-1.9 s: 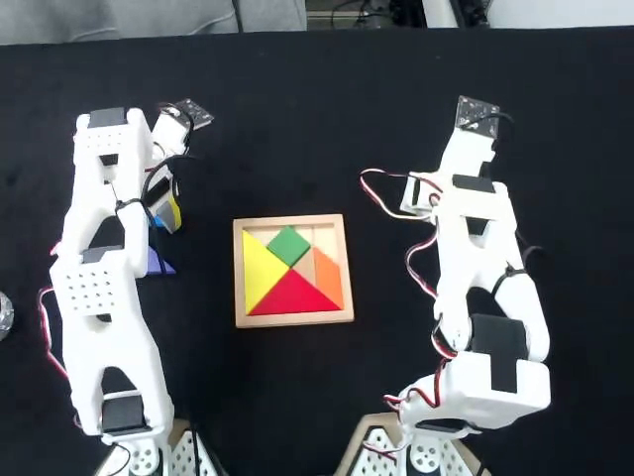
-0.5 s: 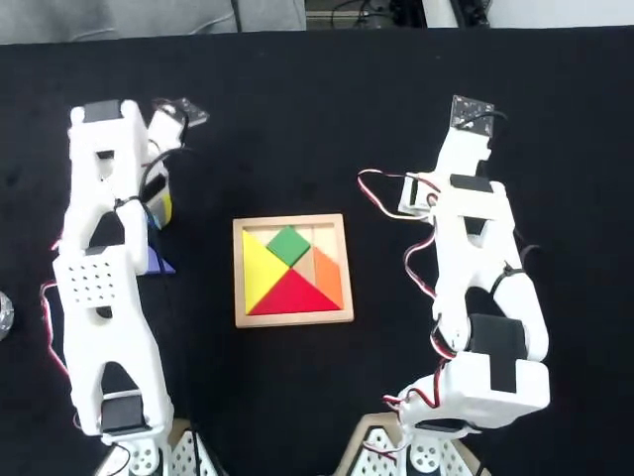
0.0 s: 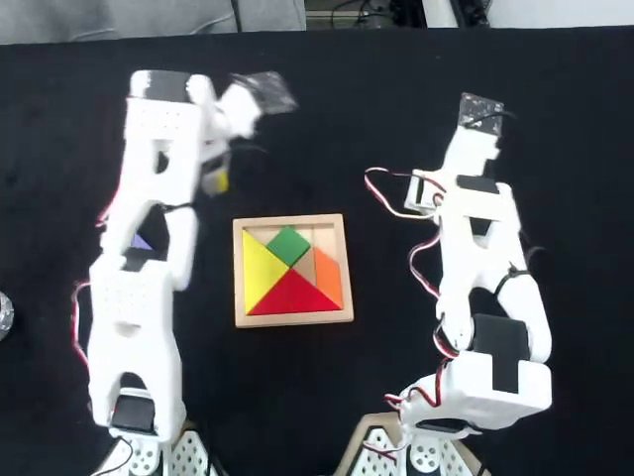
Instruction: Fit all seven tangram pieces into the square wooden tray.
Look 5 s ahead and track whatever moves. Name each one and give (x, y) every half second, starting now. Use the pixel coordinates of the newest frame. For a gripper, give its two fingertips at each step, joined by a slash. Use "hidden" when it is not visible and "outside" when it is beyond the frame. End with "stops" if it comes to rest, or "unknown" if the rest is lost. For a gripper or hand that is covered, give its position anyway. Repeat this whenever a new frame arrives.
small blue triangle: (198, 186) (229, 206) (260, 225) (262, 229) (263, 232) (262, 231) (263, 231) (270, 231) stops
left gripper: (193, 181)/(215, 194) (225, 200)/(240, 216) (258, 218)/(265, 238) (257, 222)/(262, 244) (259, 225)/(267, 250) (240, 223)/(250, 241) (232, 222)/(240, 235) (244, 222)/(250, 233) (227, 222)/(235, 232) (148, 223)/(163, 229) (69, 225)/(90, 225)

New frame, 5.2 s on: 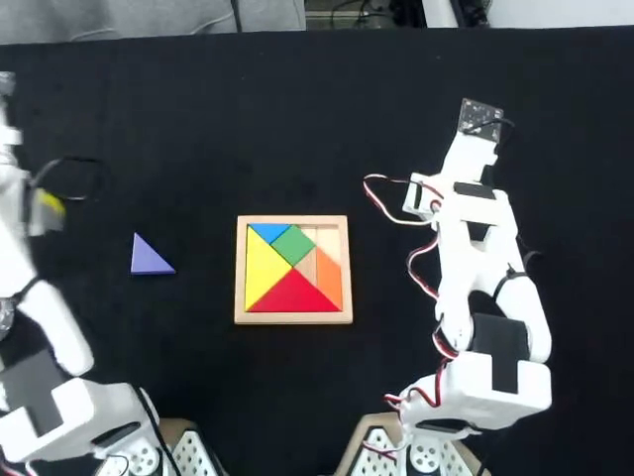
purple triangle: (149, 259) (149, 259) (150, 259) (152, 260) (153, 260) hidden hidden (181, 285) stops
left gripper: (38, 226)/(61, 224) (115, 256)/(135, 266) (122, 249)/(138, 257) (129, 243)/(142, 247) (141, 249)/(154, 255) (160, 273)/(181, 288) (179, 297)/(208, 321) (166, 286)/(198, 310) (169, 282)/(195, 309) (172, 279)/(191, 308) (175, 276)/(188, 306)

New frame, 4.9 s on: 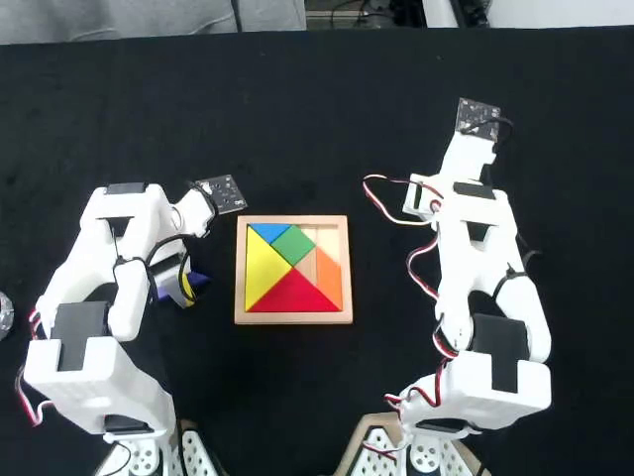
purple triangle: (183, 286) (183, 286) (183, 286) (190, 269) (252, 253) (309, 241) (323, 237) stops
left gripper: (174, 276)/(188, 306) (175, 276)/(187, 306) (175, 276)/(187, 305) (184, 262)/(189, 284) (247, 244)/(244, 266) (305, 232)/(298, 254) (317, 230)/(314, 258) (301, 230)/(303, 254) (288, 229)/(292, 243) (295, 227)/(300, 239) (297, 225)/(302, 235)
right gripper: (447, 225)/(456, 227) (447, 225)/(456, 227) (447, 225)/(456, 227) (447, 225)/(456, 227) (459, 227)/(468, 230) (471, 230)/(479, 233) stops

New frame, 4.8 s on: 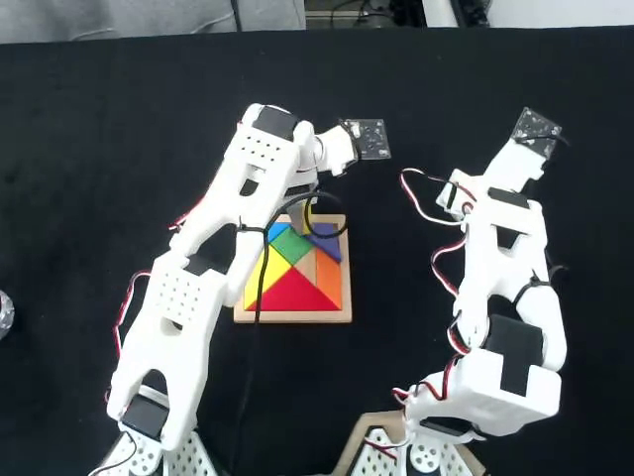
left gripper: (300, 224)/(305, 235) (293, 225)/(298, 236) (300, 211)/(306, 222) (166, 174)/(208, 179) (140, 223)/(189, 222) (124, 254)/(164, 250) (112, 247)/(139, 246) (83, 228)/(126, 224) (57, 212)/(111, 203) (38, 259)/(107, 245) (37, 294)/(110, 278)
right gripper: (474, 231)/(483, 235) (474, 231)/(483, 235) (474, 231)/(483, 235) (439, 225)/(448, 226) (412, 227)/(421, 227) (391, 225)/(400, 224) (388, 209)/(397, 207) (398, 181)/(408, 179) (418, 170)/(430, 168) (480, 272)/(492, 270) (488, 330)/(500, 329)

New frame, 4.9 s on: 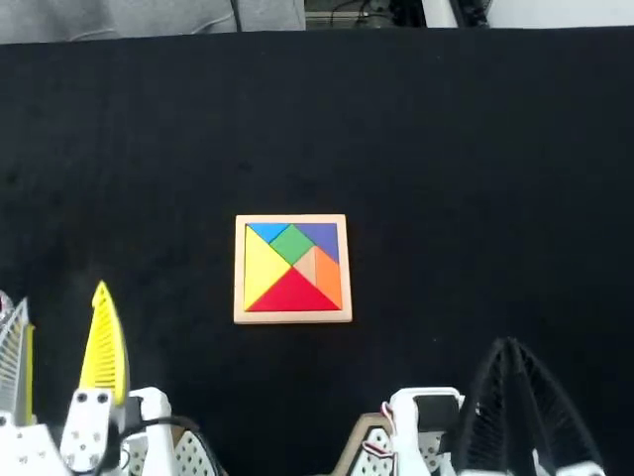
left gripper: (26, 297)/(101, 281) (83, 281)/(147, 266) (134, 288)/(188, 279) (127, 312)/(180, 306) (121, 319)/(173, 312) stops
right gripper: (500, 339)/(512, 338) (439, 296)/(449, 294) (392, 282)/(402, 280) (399, 310)/(409, 308) (403, 319)/(413, 317) stops

